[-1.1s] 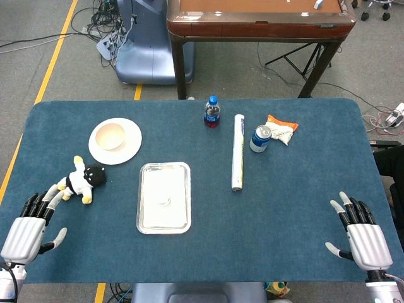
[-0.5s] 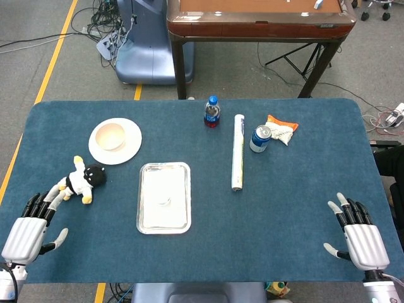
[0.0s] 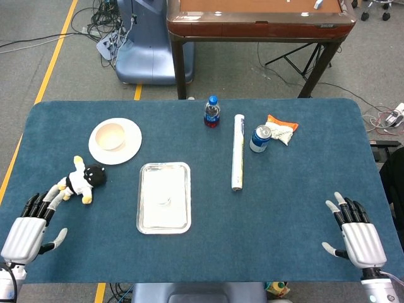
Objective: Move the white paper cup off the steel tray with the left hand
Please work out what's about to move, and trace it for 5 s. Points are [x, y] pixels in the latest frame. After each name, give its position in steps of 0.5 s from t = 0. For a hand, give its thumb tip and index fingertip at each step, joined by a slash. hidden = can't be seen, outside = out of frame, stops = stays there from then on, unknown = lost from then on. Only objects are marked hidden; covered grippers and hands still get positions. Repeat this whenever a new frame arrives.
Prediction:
white paper cup: [160, 194] [160, 194] [160, 194] [160, 194] [160, 194] [160, 194] [157, 196] [146, 197] [133, 194] [118, 190] [120, 192]
left hand: [66, 229]/[64, 193] [90, 230]/[97, 200] [122, 220]/[133, 195] [140, 211]/[151, 189] [151, 211]/[157, 191] [151, 211]/[156, 192] [151, 208]/[153, 193] [143, 211]/[150, 194] [136, 207]/[140, 189] [124, 201]/[125, 185] [122, 203]/[124, 187]
right hand: [323, 244]/[327, 201] [326, 242]/[330, 200] [327, 239]/[332, 197] [328, 235]/[334, 194] [332, 234]/[339, 193] [332, 235]/[339, 194] [331, 235]/[336, 194] [329, 235]/[333, 195] [327, 236]/[331, 196] [325, 236]/[329, 196] [324, 236]/[328, 196]

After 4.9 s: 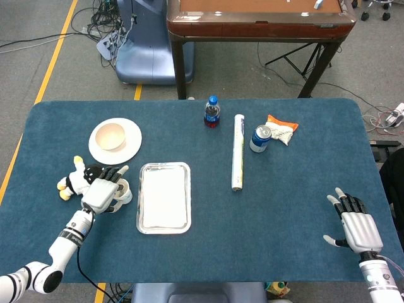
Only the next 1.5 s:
left hand: [122, 202]/[124, 187] [121, 205]/[124, 187] [98, 203]/[104, 179] [55, 215]/[52, 189]

